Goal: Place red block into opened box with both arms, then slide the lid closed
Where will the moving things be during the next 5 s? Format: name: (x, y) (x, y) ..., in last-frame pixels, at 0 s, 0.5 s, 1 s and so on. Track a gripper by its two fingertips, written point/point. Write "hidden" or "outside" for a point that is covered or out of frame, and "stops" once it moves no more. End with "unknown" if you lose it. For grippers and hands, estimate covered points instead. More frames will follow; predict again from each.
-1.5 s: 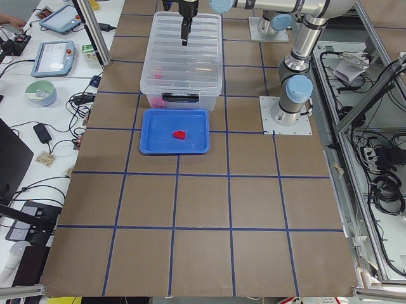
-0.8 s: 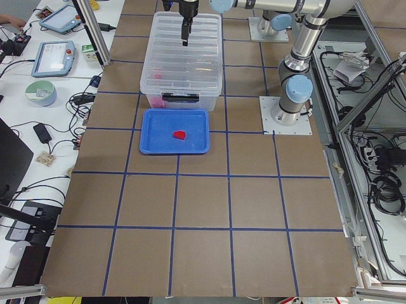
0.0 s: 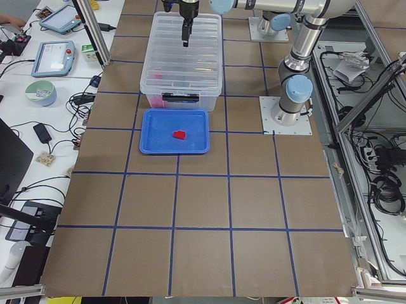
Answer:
red block: (180, 135) (180, 135) (180, 135) (180, 135) (180, 135) (180, 135) (179, 126) (179, 106) (178, 85) (184, 79) (189, 84)
clear plastic lid: (183, 51) (184, 42) (185, 34) (185, 25) stops
robot's left gripper: (186, 48)/(188, 36) (181, 69)/(184, 55) (175, 100)/(179, 84) (172, 127)/(178, 112) (178, 138)/(184, 123) (179, 142)/(183, 129) (179, 141)/(181, 134) (177, 129)/(178, 123) (176, 88)/(178, 83) (184, 81)/(185, 76) (190, 87)/(191, 83)
robot's right gripper: (184, 18)/(183, 9) (186, 17)/(184, 9) (184, 9)/(182, 0) (184, 2)/outside outside outside outside outside outside stops

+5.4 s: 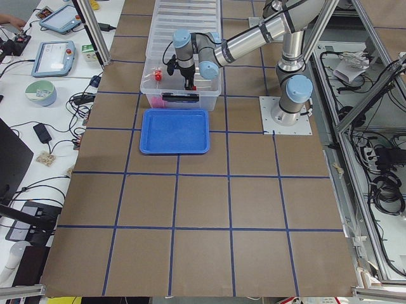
clear plastic lid: (185, 24) (185, 24) (185, 24) (185, 24) (185, 24) (185, 24) (185, 25) (185, 28) (185, 36) (184, 44) (184, 49)
robot's left gripper: (191, 93)/(192, 89) (192, 96)/(193, 91) (189, 95)/(190, 83) (184, 73)/(186, 60) (187, 53)/(190, 40) (189, 50)/(192, 37) stops
robot's right gripper: outside outside outside outside outside outside outside outside (188, 6)/outside (189, 12)/(188, 4) (188, 14)/(187, 5)

